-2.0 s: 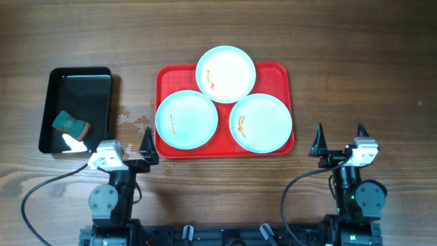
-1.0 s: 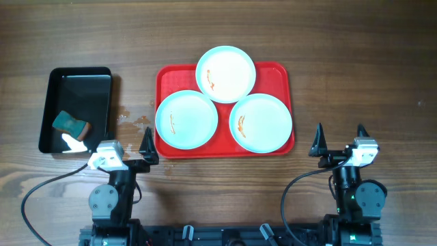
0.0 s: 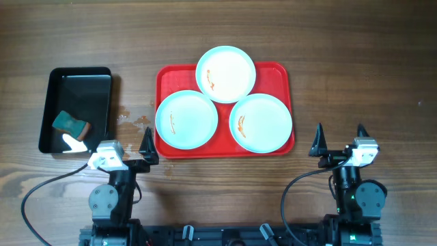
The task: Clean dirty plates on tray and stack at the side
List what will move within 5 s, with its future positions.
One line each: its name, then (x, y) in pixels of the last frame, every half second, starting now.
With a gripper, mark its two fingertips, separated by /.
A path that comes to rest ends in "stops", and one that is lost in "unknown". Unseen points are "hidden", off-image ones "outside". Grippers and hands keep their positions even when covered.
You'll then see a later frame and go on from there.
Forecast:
robot's left gripper: (110, 133)/(145, 130) (110, 133)/(145, 130) (110, 133)/(145, 130) (110, 133)/(145, 130) (110, 133)/(145, 130) (110, 133)/(145, 130) (115, 131)/(149, 130) (156, 134)/(178, 149) (114, 113)/(148, 101) (76, 118)/(94, 88) (54, 120)/(62, 91)

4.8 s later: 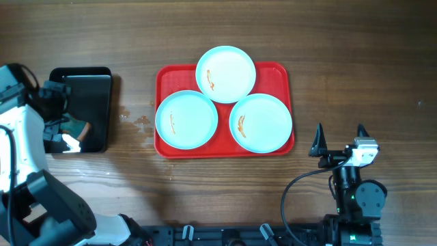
green and orange sponge: (71, 126) (71, 126) (71, 126) (71, 126) (71, 126) (73, 123) (71, 109) (77, 109) (83, 113) stops
robot's left gripper: (57, 126)/(66, 93) (61, 127)/(69, 105) (63, 128)/(75, 107) (62, 135)/(75, 117) (66, 132)/(78, 115) (74, 124)/(74, 124) (64, 106)/(64, 106) (74, 105)/(74, 105) (81, 110)/(82, 108) (77, 122)/(91, 102) (86, 115)/(90, 109)

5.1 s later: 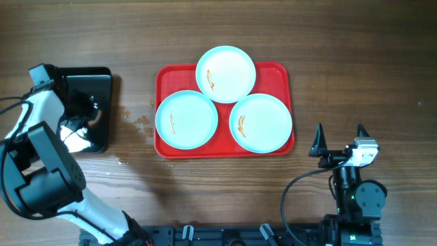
robot's left gripper: (89, 113)/(89, 112) (88, 112)/(88, 112) (73, 120)/(90, 95) (66, 113)/(80, 93) (66, 112)/(79, 94) (69, 115)/(82, 98) (75, 107)/(76, 106) (65, 118)/(84, 97) (78, 134)/(99, 111) (80, 125)/(93, 110) (85, 121)/(91, 113)

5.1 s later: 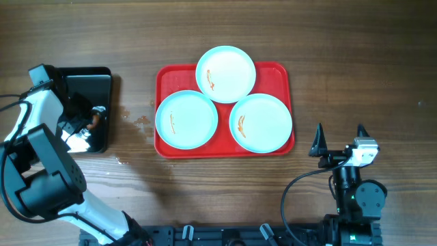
green and orange sponge: (85, 118) (85, 118) (86, 118) (86, 118) (86, 118) (86, 118) (86, 118) (86, 118) (85, 118) (83, 112) (75, 93)
robot's left gripper: (87, 118)/(88, 117) (88, 118)/(88, 117) (74, 123)/(95, 99) (74, 116)/(89, 99) (77, 116)/(89, 102) (74, 119)/(86, 105) (74, 118)/(85, 106) (75, 120)/(87, 106) (81, 116)/(84, 113) (82, 106)/(82, 106) (69, 82)/(69, 82)

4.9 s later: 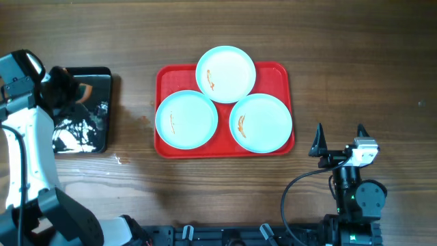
green and orange sponge: (75, 90) (74, 104) (66, 100) (69, 101) (82, 110) (82, 107) (72, 92) (62, 77) (84, 104) (137, 95) (186, 113)
robot's left gripper: (70, 83)/(70, 83) (73, 107)/(73, 106) (45, 84)/(45, 84) (75, 112)/(75, 112) (62, 86)/(62, 86) (71, 89)/(71, 89) (80, 109)/(81, 109) (57, 62)/(57, 62) (80, 97)/(80, 97) (136, 93)/(136, 93) (186, 105)/(187, 105)

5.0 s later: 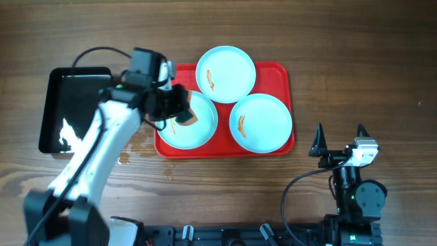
green and orange sponge: (186, 113) (184, 119) (183, 120) (181, 121) (180, 123) (178, 124) (178, 124) (178, 124) (191, 122) (194, 122) (196, 124)
robot's left gripper: (186, 105)/(187, 105) (186, 112)/(186, 112) (184, 112)/(184, 112) (183, 111)/(183, 111) (178, 115)/(179, 115) (178, 117)/(178, 117) (178, 118)/(178, 118) (178, 117)/(178, 117) (192, 115)/(192, 115) (194, 114)/(195, 114) (197, 118)/(197, 118)
robot's right gripper: (321, 124)/(358, 125) (304, 130)/(308, 132) (306, 108)/(311, 114) (226, 94)/(256, 95) (213, 92)/(242, 97) (209, 91)/(235, 95) (214, 109)/(226, 109) (217, 112)/(222, 112) (219, 116)/(222, 116) stops

